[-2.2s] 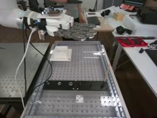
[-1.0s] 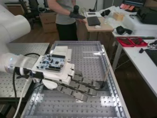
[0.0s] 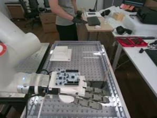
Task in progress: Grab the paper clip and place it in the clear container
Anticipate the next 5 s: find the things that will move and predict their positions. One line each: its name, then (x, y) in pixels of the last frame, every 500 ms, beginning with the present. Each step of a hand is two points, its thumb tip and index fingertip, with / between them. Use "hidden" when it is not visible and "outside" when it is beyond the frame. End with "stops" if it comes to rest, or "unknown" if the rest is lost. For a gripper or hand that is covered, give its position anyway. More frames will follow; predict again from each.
small metal paper clip: hidden hidden hidden hidden hidden hidden hidden hidden hidden (81, 35) (83, 29)
five-fingered robot hand: (80, 91)/(88, 89) (80, 95)/(88, 92) (80, 96)/(87, 94) (80, 97)/(85, 95) (79, 97)/(83, 97) (79, 98)/(82, 97) (79, 97)/(82, 96) (78, 86)/(81, 86) (78, 60)/(81, 60) (79, 34)/(82, 34) (83, 30)/(85, 30)
human hand in black glove on the left: (84, 21)/(88, 22) (84, 23)/(88, 24) (85, 23)/(88, 24) (85, 24)/(88, 25) (85, 24)/(87, 25) (85, 25)/(87, 26) (85, 24)/(87, 24) (84, 13)/(86, 13) (83, 5)/(86, 5) (82, 3)/(86, 2) (83, 6)/(86, 5)

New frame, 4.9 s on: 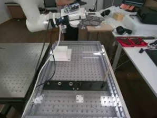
small metal paper clip: (83, 29) hidden hidden hidden (91, 54) stops
five-fingered robot hand: (82, 28)/(84, 27) (85, 38)/(88, 38) (87, 47)/(91, 47) (88, 47)/(96, 45) (88, 43)/(99, 40) (86, 32)/(99, 28) (82, 26)/(100, 21) (77, 23)/(101, 17) (74, 19)/(102, 11) stops
human hand in black glove on the left: (83, 5)/(86, 3) (84, 9)/(87, 9) (84, 12)/(87, 12) (84, 11)/(88, 11) (84, 8)/(89, 8) outside outside outside outside outside outside
bare human hand on the right: outside (84, 18)/(85, 22) (84, 18)/(86, 22) (84, 18)/(85, 22) (84, 18)/(85, 22) outside outside (86, 13)/(86, 17) outside outside outside

